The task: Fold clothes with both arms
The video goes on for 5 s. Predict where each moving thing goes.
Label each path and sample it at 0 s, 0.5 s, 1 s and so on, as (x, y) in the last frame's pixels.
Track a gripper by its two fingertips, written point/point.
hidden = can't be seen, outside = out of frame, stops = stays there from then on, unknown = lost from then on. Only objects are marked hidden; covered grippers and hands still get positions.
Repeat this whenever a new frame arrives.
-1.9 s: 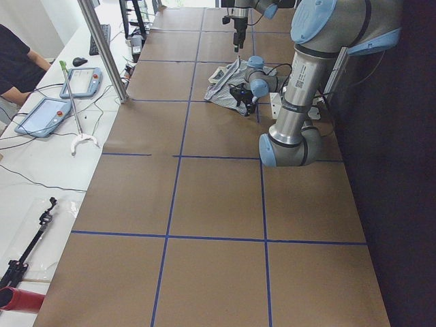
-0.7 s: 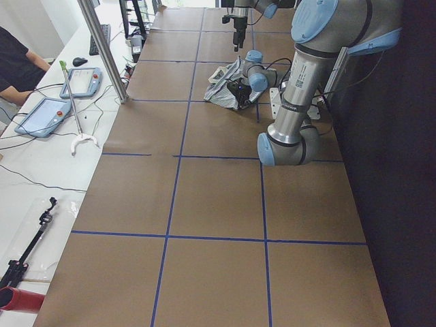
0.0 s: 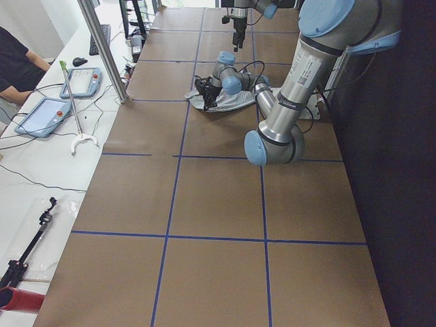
striped shirt: (219, 97) (214, 99) (208, 102) (205, 103) stops
robot's left gripper: (204, 111)/(204, 110) (176, 110)/(175, 109) (165, 109)/(165, 108) (160, 106)/(160, 94) (176, 98)/(176, 85) (198, 94)/(197, 80) (201, 95)/(201, 81) (201, 94)/(201, 80) (202, 94)/(202, 80) stops
robot's right gripper: (236, 53)/(241, 50) (235, 55)/(239, 52) (233, 56)/(237, 52) (230, 57)/(234, 53) (231, 64)/(232, 58) (233, 83)/(233, 74) (235, 89)/(233, 79) (238, 90)/(236, 80) (238, 88)/(236, 77) (237, 81)/(235, 70) (230, 79)/(228, 69)

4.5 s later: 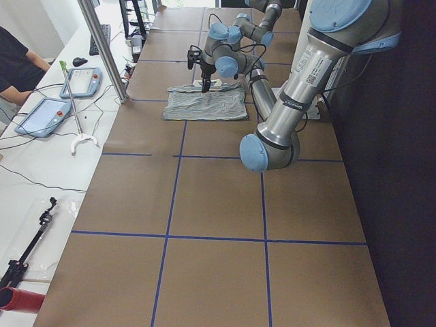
robot's right gripper: (236, 80)/(235, 69) (230, 80)/(227, 70) (232, 88)/(228, 78) (234, 91)/(230, 80) (234, 90)/(230, 79) (233, 88)/(230, 77) (231, 81)/(228, 70) (225, 79)/(221, 69) (225, 87)/(221, 76) stops

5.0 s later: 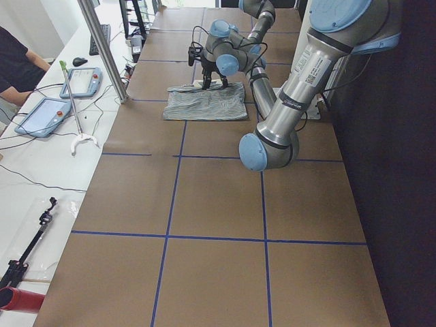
robot's left gripper: (204, 89)/(204, 75) (204, 89)/(204, 75) (204, 89)/(204, 75) (204, 90)/(204, 76) (203, 91)/(203, 77) (203, 91)/(203, 77) (203, 91)/(203, 76) (203, 89)/(203, 75) (206, 89)/(205, 75) (224, 100)/(221, 87) (245, 108)/(238, 98)
robot's right gripper: (225, 88)/(222, 77) (220, 75)/(216, 65) (215, 71)/(211, 60) (202, 83)/(199, 72) (197, 89)/(194, 78) (198, 89)/(194, 78) (195, 85)/(192, 74) (184, 68)/(180, 57) (181, 67)/(177, 57) (191, 62)/(188, 54) (201, 58)/(199, 51)

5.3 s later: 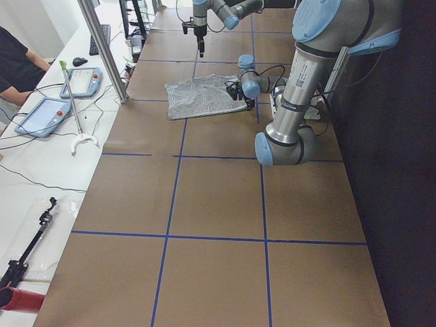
robot's left gripper: (249, 110)/(241, 101) (250, 110)/(242, 102) (251, 110)/(244, 102) (248, 106)/(246, 105) (247, 107)/(247, 107) (247, 110)/(247, 110) (248, 110)/(248, 110) (248, 110)/(248, 109) (248, 108)/(248, 108) stops
robot's right gripper: (202, 58)/(200, 51) (202, 59)/(200, 51) (202, 59)/(200, 51) (202, 58)/(200, 51) (202, 59)/(201, 51) (211, 65)/(214, 58) (226, 73)/(233, 67) (238, 84)/(247, 79) (240, 90)/(250, 84) (238, 91)/(248, 85) (235, 92)/(246, 86)

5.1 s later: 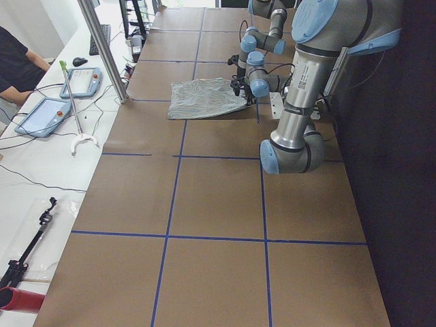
striped shirt: (207, 99) (207, 99) (208, 99) (208, 99) (208, 99) (209, 99) (213, 100) (217, 101) (221, 102) (219, 103) (215, 104)
robot's left gripper: (248, 106)/(248, 106) (248, 106)/(248, 105) (249, 106)/(248, 105) (249, 105)/(249, 105) (249, 105)/(249, 104) (249, 104)/(249, 104) (250, 103)/(250, 102) (262, 99)/(262, 99) (261, 101)/(260, 100) (248, 104)/(248, 103) (228, 99)/(228, 98)
robot's right gripper: (235, 92)/(245, 87) (236, 93)/(246, 87) (237, 92)/(247, 86) (238, 92)/(246, 87) (239, 91)/(245, 88) (240, 89)/(241, 89) (242, 88)/(243, 88) (253, 87)/(254, 86) (252, 87)/(252, 86) (241, 90)/(242, 90) (223, 87)/(224, 86)

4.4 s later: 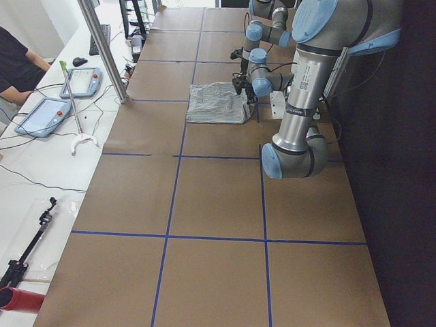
striped shirt: (219, 103) (216, 104) (212, 105) (208, 106) stops
robot's left gripper: (249, 103)/(249, 103) (235, 99)/(235, 99) (190, 106)/(189, 103) (179, 113)/(174, 99) (191, 118)/(187, 105) (193, 116)/(191, 112) (193, 117)/(191, 111) (193, 118)/(190, 110) (194, 119)/(191, 111) (195, 118)/(192, 111) (193, 115)/(193, 114)
robot's right gripper: (243, 88)/(244, 88) (230, 88)/(230, 88) (190, 86)/(192, 85) (171, 82)/(180, 78) (168, 66)/(178, 63) (168, 58)/(178, 54) stops

